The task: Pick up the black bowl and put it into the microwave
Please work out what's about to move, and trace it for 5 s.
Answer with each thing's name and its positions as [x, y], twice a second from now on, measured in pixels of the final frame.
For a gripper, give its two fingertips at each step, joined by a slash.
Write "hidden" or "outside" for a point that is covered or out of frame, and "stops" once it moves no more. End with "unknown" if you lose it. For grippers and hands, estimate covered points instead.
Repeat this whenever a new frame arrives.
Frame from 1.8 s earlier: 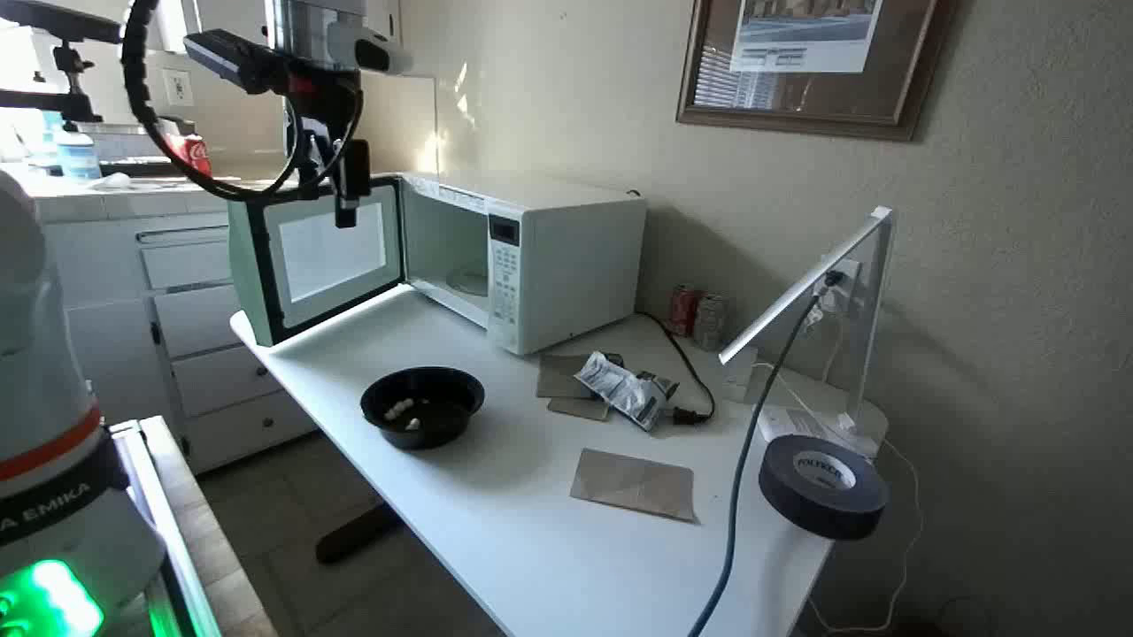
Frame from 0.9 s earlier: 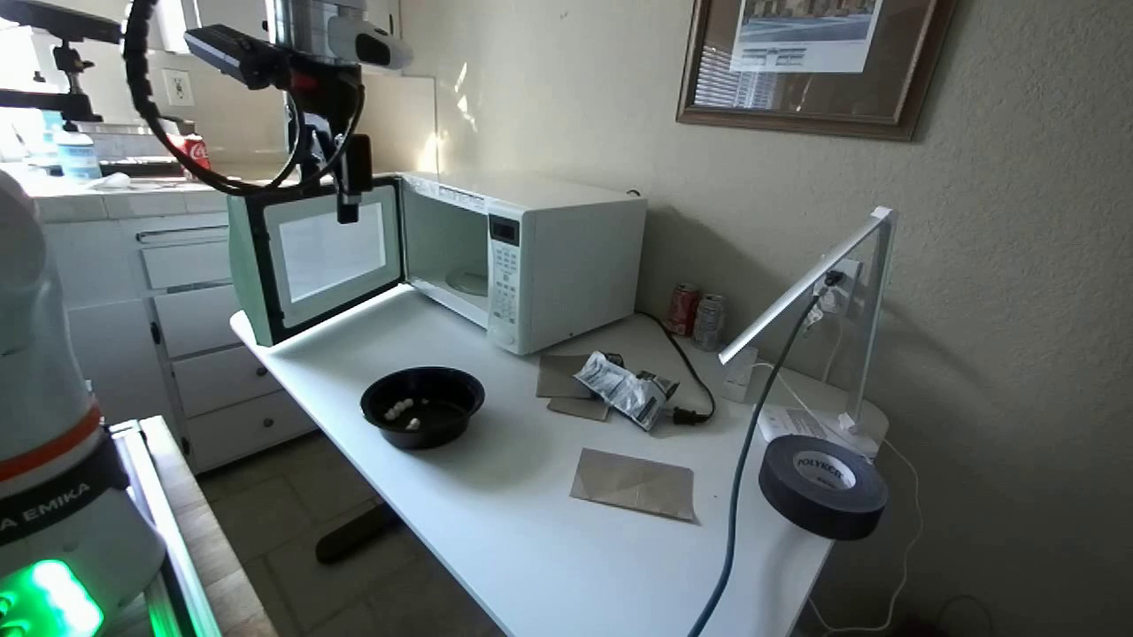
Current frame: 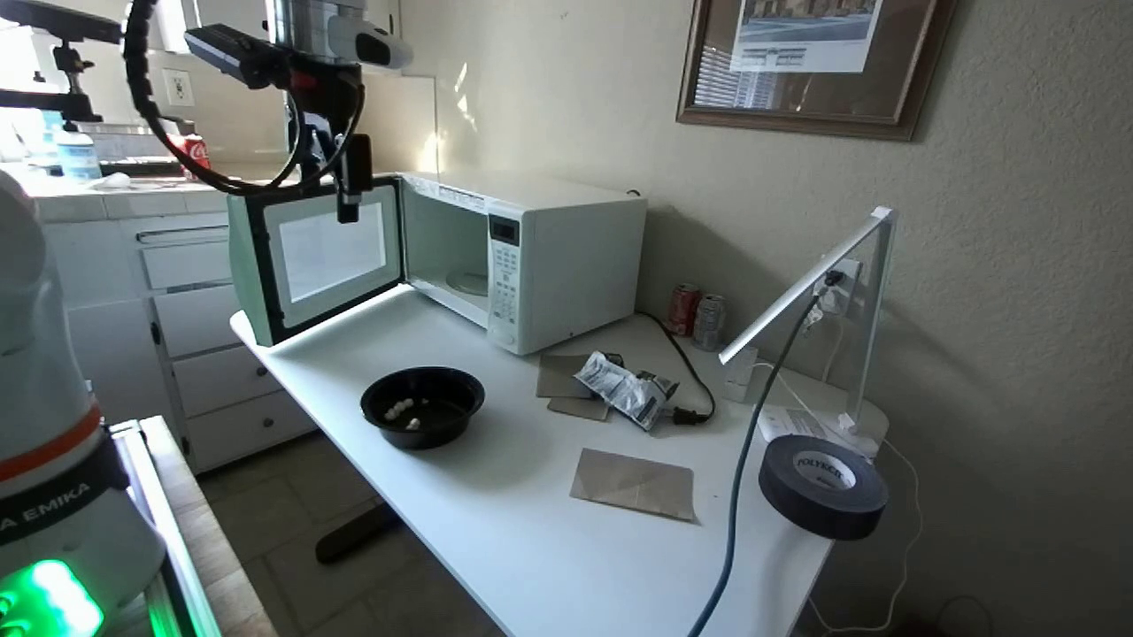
gripper: [351, 223]/[315, 198] [371, 238]/[338, 214] [383, 245]/[352, 221] [443, 302]/[407, 275] [476, 356]/[433, 330] [478, 363]/[434, 337] [472, 374]/[428, 346] [474, 399]/[430, 372] [472, 414]/[426, 388] [477, 422]/[431, 396] [472, 431]/[439, 412]

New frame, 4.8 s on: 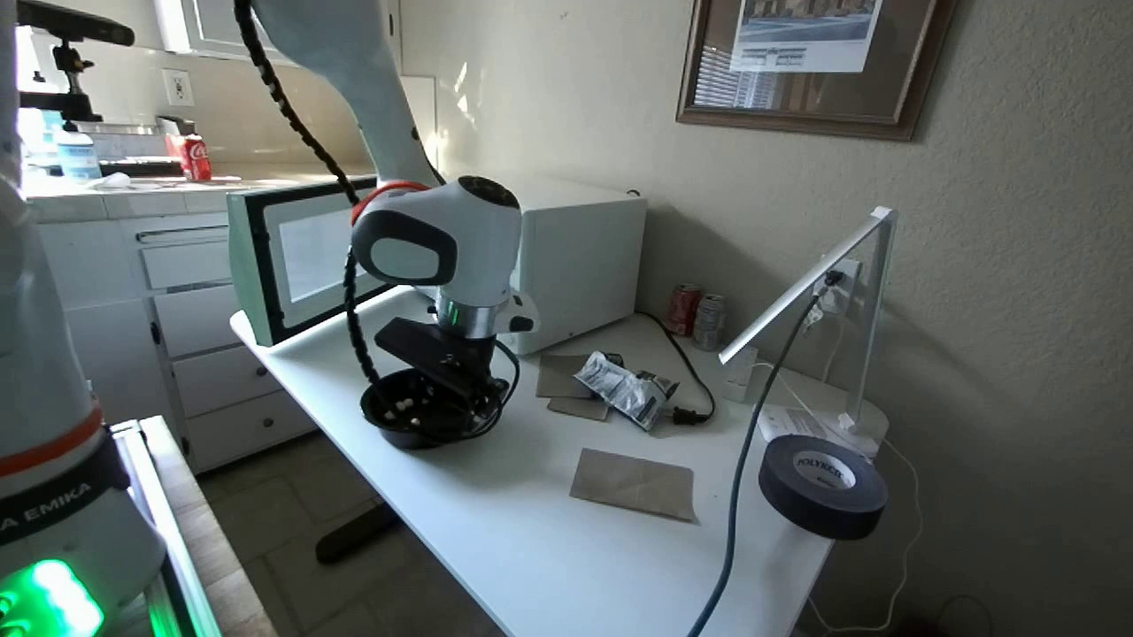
black bowl: [423, 407] [419, 408] [416, 408] [413, 405] [404, 382] [392, 344] [390, 329] [390, 329] [394, 326] [414, 305] [416, 290]
gripper: [471, 427]/[438, 408] [469, 432]/[443, 417] [460, 428]/[457, 426] [458, 427]/[455, 425] [448, 402]/[445, 400] [429, 360]/[427, 358] [429, 350]/[426, 348] [429, 350]/[426, 348] [435, 349]/[432, 347] [449, 324]/[447, 322] [439, 311]/[438, 309]

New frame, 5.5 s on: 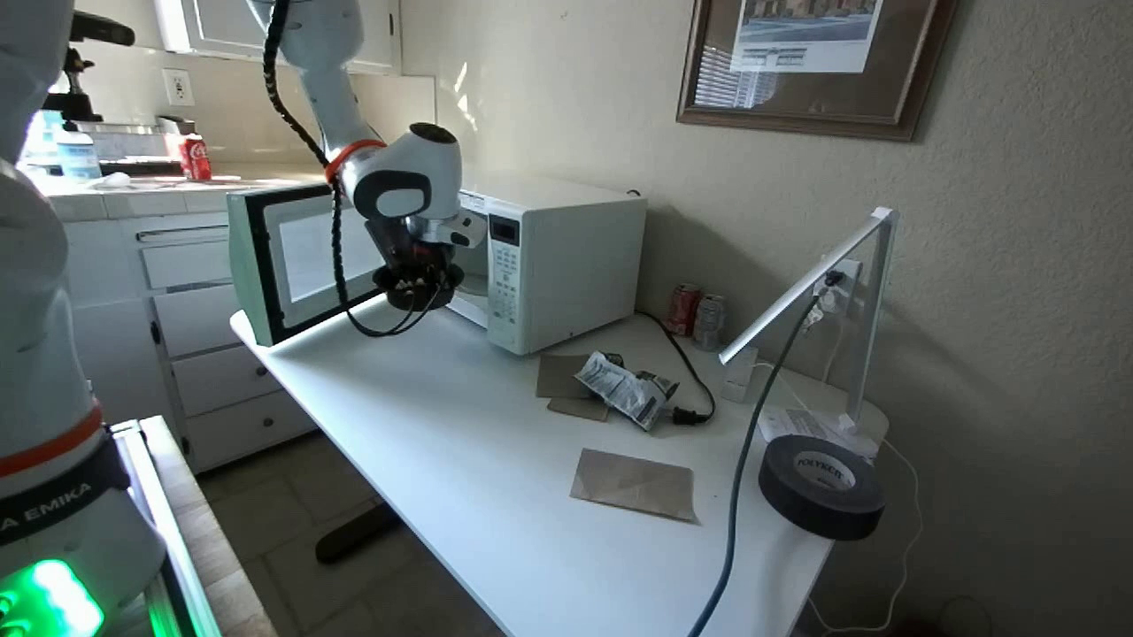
black bowl: [418, 285] [432, 281] [446, 278] [452, 278] [454, 276] [453, 273] [453, 269] [456, 274] [463, 273] stops
gripper: [436, 304]/[434, 302] [441, 300]/[440, 298] [459, 300]/[458, 298] [465, 300]/[465, 298] [461, 296]/[461, 294] [455, 296]/[455, 294] [454, 290]/[454, 288] [456, 295]/[456, 293] [460, 291]/[461, 290] [467, 290]/[468, 285] [470, 293]/[473, 273]

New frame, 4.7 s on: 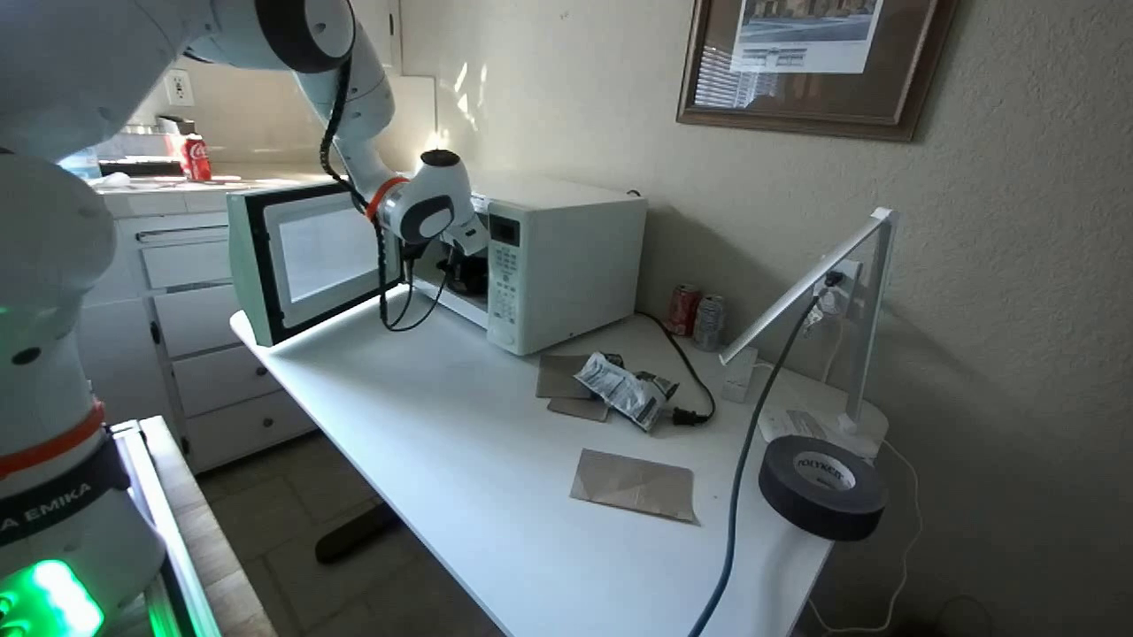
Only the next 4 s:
gripper: [468, 292]/[471, 280] [469, 293]/[472, 267] [470, 284]/[469, 257] [465, 271]/[454, 246] [470, 271]/[449, 250] [470, 264]/[442, 247] [464, 254]/[431, 239] [450, 246]/[414, 229] [446, 242]/[409, 223]

